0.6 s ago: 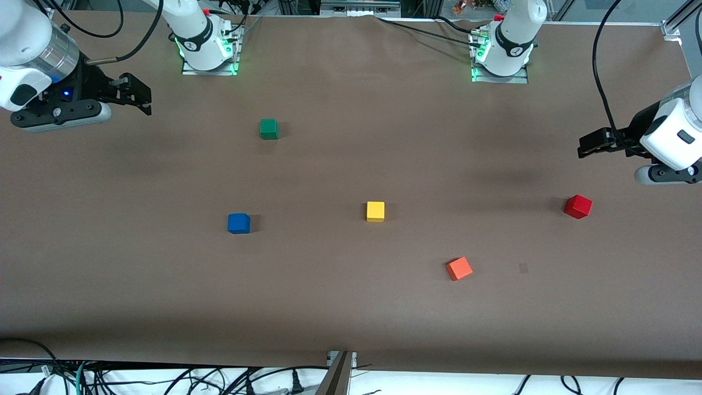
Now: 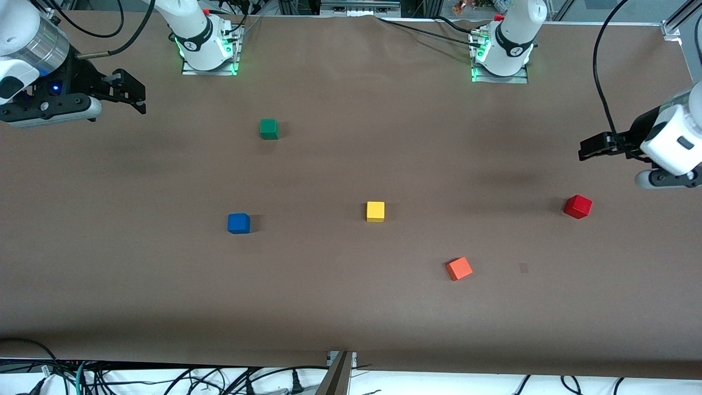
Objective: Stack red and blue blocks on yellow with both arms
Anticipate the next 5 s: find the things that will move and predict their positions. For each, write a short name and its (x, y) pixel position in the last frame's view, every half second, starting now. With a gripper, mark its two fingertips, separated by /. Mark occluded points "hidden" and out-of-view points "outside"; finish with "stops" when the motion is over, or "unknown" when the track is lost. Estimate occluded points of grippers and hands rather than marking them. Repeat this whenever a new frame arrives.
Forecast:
red block: (578, 206) (578, 206) (578, 206) (578, 206) (578, 206) (573, 207) (531, 216) (468, 211) (406, 207) (376, 205) (376, 205)
robot's left gripper: (581, 156)/(624, 154) (558, 181)/(594, 183) (564, 203)/(595, 215) (567, 210)/(595, 224) (569, 203)/(597, 217) (570, 203)/(586, 211) (516, 213)/(534, 219) (406, 194)/(425, 196) (367, 191)/(385, 191) (363, 198)/(381, 199) (364, 202)/(381, 202)
robot's right gripper: (97, 118)/(143, 111) (98, 118)/(144, 110) (97, 121)/(142, 112) (97, 121)/(142, 112) (97, 121)/(142, 112) (97, 121)/(142, 112) (97, 121)/(143, 112) (111, 135)/(154, 126) (157, 184)/(194, 177) (210, 223)/(241, 219) (225, 228)/(254, 225)

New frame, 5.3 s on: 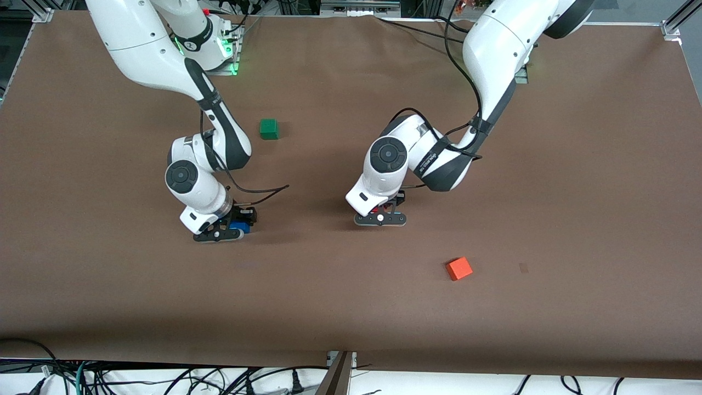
blue block: (239, 224) (238, 221) (265, 212) (319, 199) hidden hidden (377, 199) stops
robot's left gripper: (365, 204)/(383, 205) (364, 205)/(386, 205) (380, 216)/(413, 214) (499, 209)/(540, 204) (577, 162)/(622, 160) (582, 153)/(625, 152) stops
robot's right gripper: (231, 225)/(250, 223) (230, 220)/(247, 218) (257, 210)/(276, 207) (311, 195)/(330, 196) (362, 188)/(381, 189) (368, 191)/(386, 191) (367, 198)/(385, 198) (365, 199)/(389, 200) (359, 198)/(391, 199) (300, 179)/(338, 184) (207, 159)/(249, 159)

